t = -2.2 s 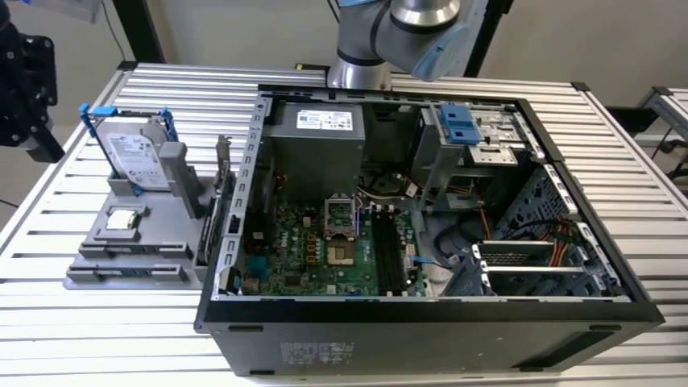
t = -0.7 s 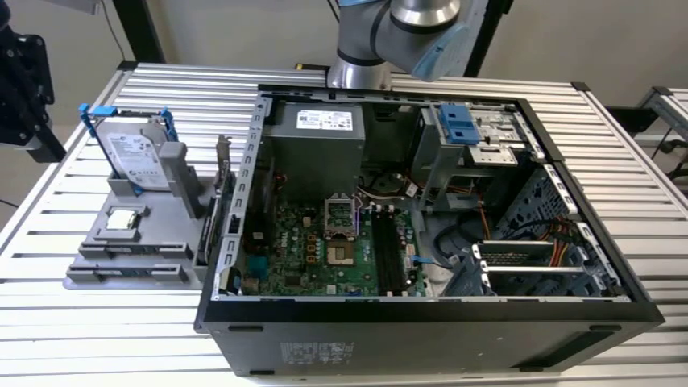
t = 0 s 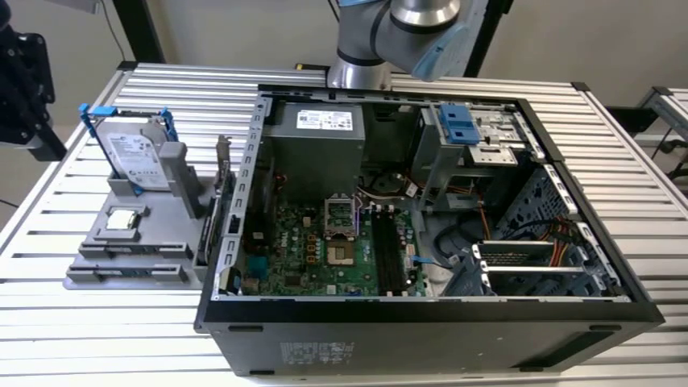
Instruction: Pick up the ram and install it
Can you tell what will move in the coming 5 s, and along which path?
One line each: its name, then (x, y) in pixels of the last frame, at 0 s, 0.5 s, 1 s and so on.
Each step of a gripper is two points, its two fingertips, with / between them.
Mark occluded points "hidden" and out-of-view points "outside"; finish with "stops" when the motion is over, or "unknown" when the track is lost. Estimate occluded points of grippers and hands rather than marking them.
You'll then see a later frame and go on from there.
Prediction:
gripper: (54, 155)/(54, 155) (55, 153)/(55, 153) (51, 153)/(51, 153) (51, 153)/(51, 153) (61, 113)/(24, 179) (61, 113)/(23, 179) (61, 113)/(23, 179) (62, 116)/(25, 181) (67, 121)/(31, 187) (71, 128)/(36, 192) (71, 129)/(36, 194)

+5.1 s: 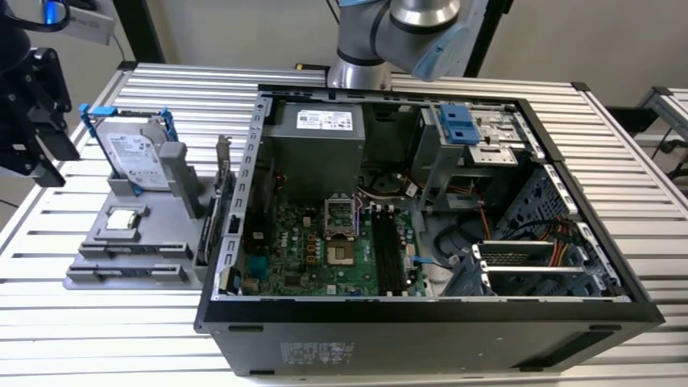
gripper: (71, 131)/(36, 195) (74, 137)/(38, 200) (78, 141)/(42, 203) (82, 146)/(49, 208) (87, 152)/(55, 214) (94, 161)/(64, 222) (101, 171)/(70, 232) (104, 176)/(74, 237) (106, 182)/(76, 243) (107, 189)/(78, 251) (110, 194)/(81, 255)

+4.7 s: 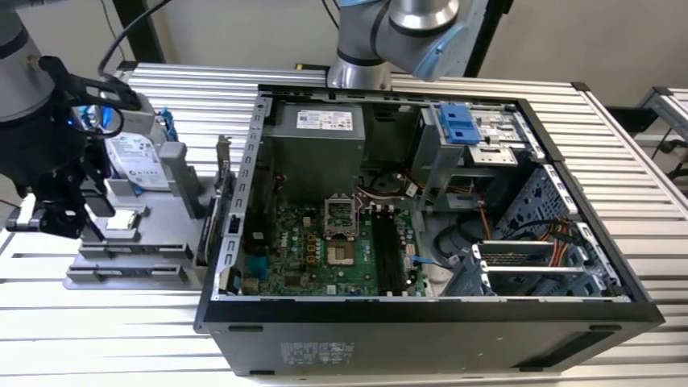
gripper: (108, 191)/(79, 253) (111, 195)/(82, 257) (113, 200)/(86, 261) (115, 203)/(88, 264) (118, 207)/(91, 267) (120, 211)/(94, 271) (122, 215)/(96, 274) (124, 219)/(98, 279) (125, 224)/(100, 284) (127, 229)/(102, 288) (129, 232)/(104, 291)

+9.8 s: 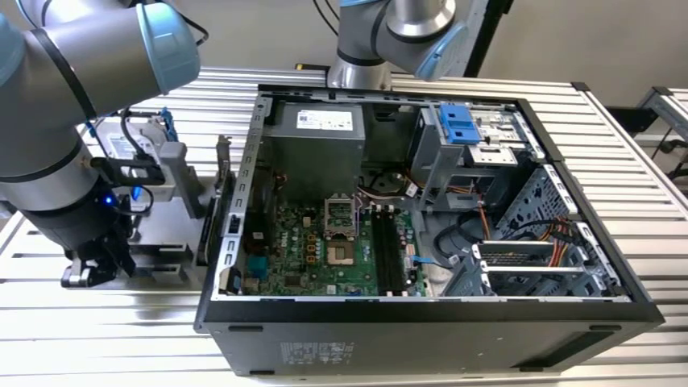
RAM stick: (126, 272) (126, 272) (126, 272) (126, 272) (126, 272) (126, 271) (124, 269) (121, 266) (118, 263) (116, 260) (114, 258)
gripper: (131, 239)/(109, 298) (130, 240)/(109, 298) (123, 272)/(123, 272) (123, 272)/(123, 272) (123, 272)/(123, 272) (123, 272)/(123, 272) (122, 270)/(122, 270) (120, 268)/(120, 268) (117, 265)/(117, 265) (115, 262)/(115, 262) (114, 260)/(114, 260)

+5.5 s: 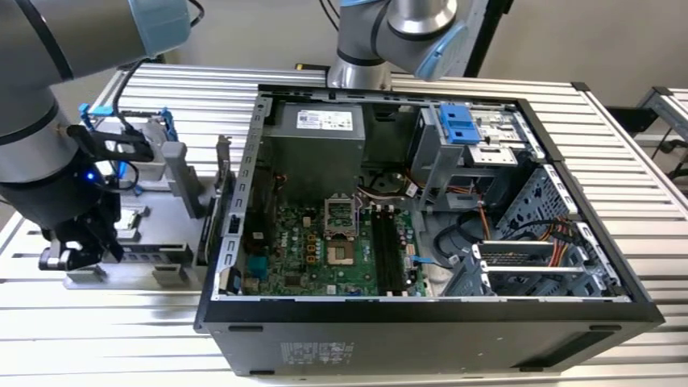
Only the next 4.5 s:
RAM stick: (112, 256) (110, 253) (109, 252) (107, 250) (104, 247) (102, 245) (99, 242) (98, 238) (96, 234) (93, 230)
gripper: (112, 257)/(112, 257) (110, 255)/(110, 255) (108, 252)/(108, 252) (106, 250)/(106, 250) (104, 247)/(104, 247) (102, 244)/(102, 244) (99, 240)/(99, 240) (96, 237)/(96, 237) (93, 233)/(93, 233) (90, 229)/(90, 229)

